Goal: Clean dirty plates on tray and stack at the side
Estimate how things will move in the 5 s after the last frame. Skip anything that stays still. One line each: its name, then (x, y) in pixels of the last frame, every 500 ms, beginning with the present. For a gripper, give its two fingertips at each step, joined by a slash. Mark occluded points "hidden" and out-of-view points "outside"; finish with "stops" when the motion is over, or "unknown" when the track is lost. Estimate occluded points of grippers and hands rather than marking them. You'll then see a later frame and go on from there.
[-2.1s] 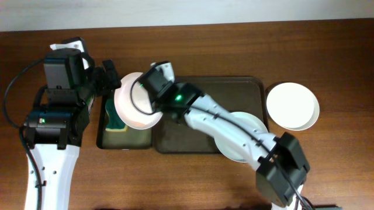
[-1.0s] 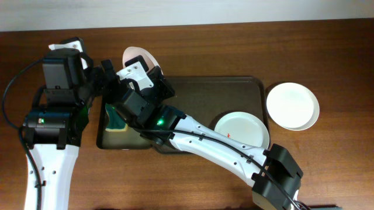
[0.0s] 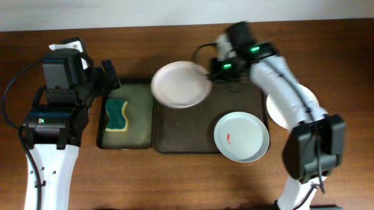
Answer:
pink plate: (181, 85) (297, 96) (295, 106) stops
pale blue plate: (241, 136) (241, 136) (241, 136) (241, 136) (241, 136) (240, 134) (238, 131) (234, 126) (221, 115) (211, 108) (207, 107)
robot's right gripper: (206, 78)/(206, 78) (323, 106)/(323, 106) (318, 117)/(320, 119) (296, 124)/(301, 130) (282, 146)/(290, 153) (268, 142)/(275, 146) (265, 146)/(269, 149) (255, 139)/(255, 139) (229, 130)/(229, 130) (220, 121)/(229, 129) (236, 101)/(250, 107)

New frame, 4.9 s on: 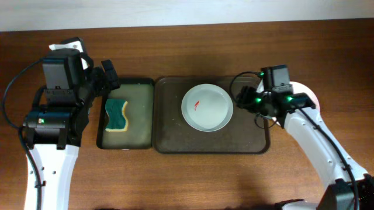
robot's left gripper: (75, 76)/(110, 66) (75, 76)/(110, 66) (75, 76)/(110, 66) (75, 76)/(110, 66) (75, 76)/(110, 66) (75, 76)/(110, 66) (75, 76)/(110, 66) (78, 89)/(113, 80) (99, 101)/(127, 95) (106, 115)/(129, 112) (108, 116)/(129, 113)
robot's right gripper: (236, 99)/(252, 105) (231, 112)/(236, 113) (233, 108)/(238, 110) (230, 107)/(241, 109) (231, 109)/(237, 111) (233, 111)/(233, 111) (233, 110)/(233, 110) (236, 112)/(236, 112) stops

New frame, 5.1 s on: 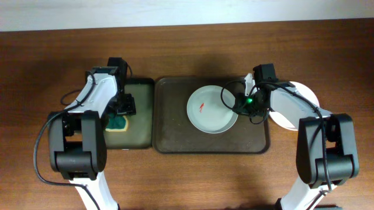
green and yellow sponge: (116, 115) (122, 107) (111, 71) (110, 67) (117, 80) (118, 79) (117, 79) (117, 80) (118, 88) (110, 82) (135, 79)
robot's left gripper: (110, 118)/(129, 116) (123, 110)/(123, 110) (108, 69)/(108, 69) (108, 69)/(108, 69) (117, 89)/(117, 89) (118, 82)/(118, 82) (116, 82)/(116, 82) (116, 83)/(116, 83) (117, 90)/(117, 90) (106, 84)/(106, 84) (132, 80)/(132, 80)

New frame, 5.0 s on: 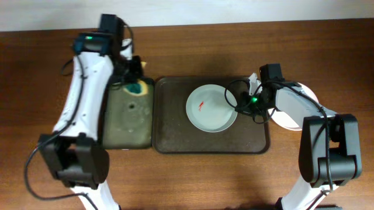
pale blue plate: (212, 109) (212, 109) (212, 109) (212, 108) (213, 107) (212, 107) (211, 107) (210, 109) (209, 111) (208, 113) (188, 101)
green and yellow sponge: (135, 79) (193, 95) (202, 101) (202, 102) (197, 98) (164, 76) (131, 105) (129, 106) (126, 107) stops
robot's left gripper: (132, 80)/(132, 80) (202, 96)/(202, 96) (201, 99)/(201, 99) (202, 102)/(202, 102) (210, 102)/(210, 102) (170, 77)/(170, 77) (132, 105)/(133, 105) (115, 105)/(135, 102) (82, 75)/(115, 65) stops
robot's right gripper: (236, 110)/(237, 110) (236, 110)/(237, 110) (236, 110)/(237, 110) (236, 110)/(237, 110) (237, 110)/(238, 110) (236, 110)/(236, 110) (236, 110)/(236, 110) (235, 110)/(235, 110) (234, 112)/(234, 112) (230, 115)/(232, 115) (237, 98)/(237, 98)

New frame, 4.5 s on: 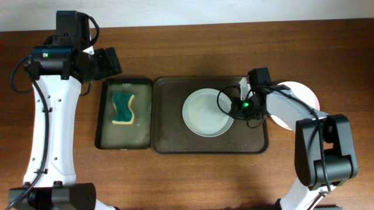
pale blue plate: (208, 113) (188, 101) (160, 96) (129, 101) (124, 104) (140, 99) (212, 89) (297, 105) (294, 106) stops
robot's right gripper: (230, 115)/(232, 115) (237, 98)/(237, 98) (179, 98)/(179, 98) (156, 102)/(156, 102) (152, 102)/(152, 102) (154, 101)/(154, 101) (253, 90)/(253, 90) (323, 120)/(323, 120) (312, 113)/(324, 122) (251, 108)/(275, 114) (233, 109)/(257, 110)

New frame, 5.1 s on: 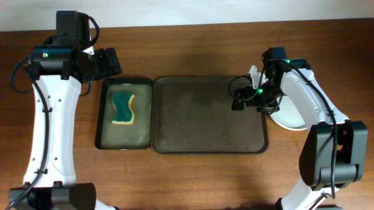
robot's left gripper: (82, 75)/(115, 65) (82, 75)/(115, 65) (82, 76)/(115, 66) (82, 76)/(115, 66) (82, 76)/(115, 66) (82, 76)/(115, 66) (79, 75)/(112, 64) (48, 89)/(90, 75) (75, 145)/(108, 134) (88, 127)/(114, 124) (98, 133)/(129, 133)
robot's right gripper: (233, 109)/(257, 110) (231, 106)/(255, 106) (283, 152)/(324, 133) (254, 127)/(286, 118) (249, 132)/(279, 124) stops

